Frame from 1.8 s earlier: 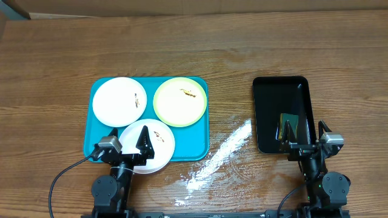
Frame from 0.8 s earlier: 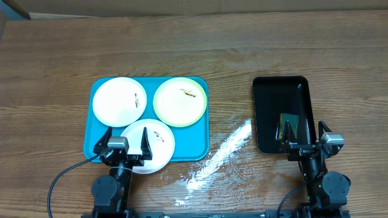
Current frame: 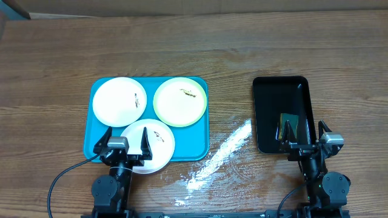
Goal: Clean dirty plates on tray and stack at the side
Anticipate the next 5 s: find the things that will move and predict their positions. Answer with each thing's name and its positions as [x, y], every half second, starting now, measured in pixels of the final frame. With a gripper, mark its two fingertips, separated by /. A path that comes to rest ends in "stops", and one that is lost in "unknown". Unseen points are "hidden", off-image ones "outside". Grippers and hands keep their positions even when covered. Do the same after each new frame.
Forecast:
robot's right gripper: [288, 122]/[320, 122] [288, 122]/[320, 122] [288, 122]/[320, 122] [288, 122]/[320, 122] [286, 122]/[316, 122] [293, 106]/[326, 113] [288, 111]/[311, 118] [282, 120]/[303, 127] [281, 132]/[294, 137] [276, 127]/[296, 136] [281, 113]/[299, 120]

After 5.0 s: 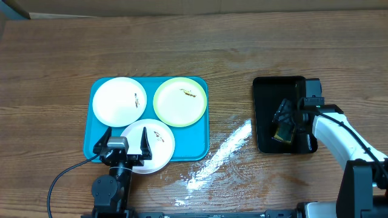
robot's left gripper: [111, 128]/[143, 128] [111, 128]/[143, 128] [111, 128]/[143, 128] [111, 128]/[143, 128] [111, 128]/[143, 128] [111, 128]/[143, 128] [104, 128]/[137, 126] [107, 127]/[141, 127] [123, 99]/[148, 102] [137, 121]/[151, 116] [150, 116]/[160, 112]
robot's right gripper: [281, 113]/[299, 120] [281, 118]/[300, 125] [281, 118]/[299, 126] [281, 121]/[300, 128] [285, 137]/[288, 138] [280, 122]/[297, 129] stops

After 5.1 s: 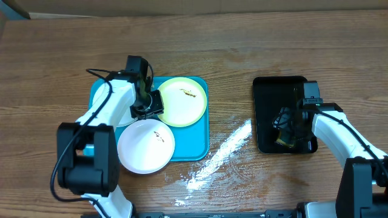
green and yellow sponge: [287, 133] [287, 133] [287, 133] [287, 133] [287, 132] [285, 128] [284, 126] [281, 114] [283, 114] [286, 118] [282, 116]
robot's left gripper: [152, 115]/[161, 112] [156, 112]/[162, 111] [156, 113]/[164, 112] [152, 114]/[162, 112] [156, 113]/[158, 112] [154, 112]/[159, 111] [154, 111]/[160, 110] [157, 108]/[157, 108] [157, 107]/[157, 107] [157, 108]/[157, 108] [154, 109]/[158, 109]
robot's right gripper: [279, 124]/[297, 131] [278, 124]/[297, 132] [278, 124]/[297, 132] [277, 125]/[297, 133] [280, 127]/[294, 133] [279, 119]/[298, 126] [284, 123]/[287, 125] [282, 114]/[282, 115] [283, 114]/[283, 114] [285, 117]/[285, 117] [278, 115]/[278, 115]

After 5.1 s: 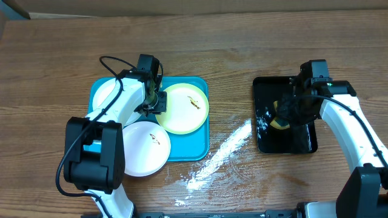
green and yellow sponge: [281, 116] [284, 113] [261, 102] [238, 91] [199, 94] [186, 91] [181, 77] [186, 85] [193, 92] [196, 86] [198, 80]
robot's left gripper: [154, 110]/[158, 110] [153, 111]/[158, 111] [156, 114]/[156, 114] [150, 101]/[150, 101] [155, 98]/[155, 98] [155, 98]/[155, 98] [155, 99]/[155, 99] [155, 99]/[155, 99] [155, 97]/[155, 97] stops
robot's right gripper: [280, 115]/[281, 116] [284, 113]/[284, 113] [283, 114]/[283, 114] [260, 91]/[261, 91] [194, 96]/[195, 96] [189, 93]/[189, 93] [182, 77]/[182, 77] [189, 86]/[189, 85] [194, 91]/[195, 91] [189, 84]/[189, 84] [196, 79]/[196, 79]

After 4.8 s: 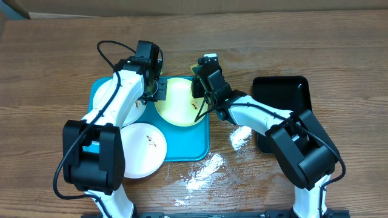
green and yellow sponge: [199, 78] [196, 84] [196, 92] [197, 99] [193, 96] [219, 91] [260, 91] [274, 104] [276, 107] [276, 104] [277, 103]
robot's right gripper: [199, 77]/[199, 77] [196, 84]/[196, 84] [195, 93]/[195, 93] [195, 102]/[195, 102] [186, 103]/[186, 103] [206, 78]/[206, 78] [265, 91]/[265, 91] [268, 105]/[287, 107] [278, 108]/[278, 108] [278, 121]/[278, 121] [277, 118]/[290, 122]

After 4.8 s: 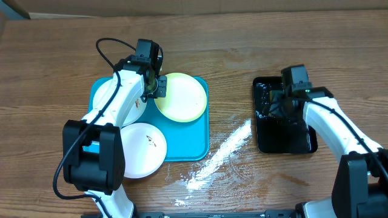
yellow-green plate: [180, 97] [179, 94] [179, 92] [181, 93] [183, 94] [184, 94] [184, 95] [182, 94] [181, 91] [182, 86] [183, 82]
black water tray: [284, 114] [284, 114] [284, 114] [284, 114] [284, 114] [284, 114] [284, 114] [284, 114] [282, 115] [276, 115] [270, 115]
robot's left gripper: [154, 91]/[155, 91] [152, 84]/[152, 84] [158, 84]/[158, 84] [159, 85]/[159, 85] [159, 85]/[159, 85] [159, 85]/[159, 85] [159, 85]/[159, 85] [158, 88]/[158, 88] [157, 84]/[157, 84] [158, 86]/[158, 86] [156, 74]/[156, 74]
robot's right gripper: [277, 110]/[285, 112] [276, 116]/[290, 120] [234, 87]/[239, 88] [196, 103]/[196, 103] [201, 105]/[201, 105] [200, 99]/[200, 99] [199, 105]/[199, 105] [230, 101]/[232, 102] [280, 113]/[280, 113] [268, 122]/[268, 122] [254, 122]/[254, 122]

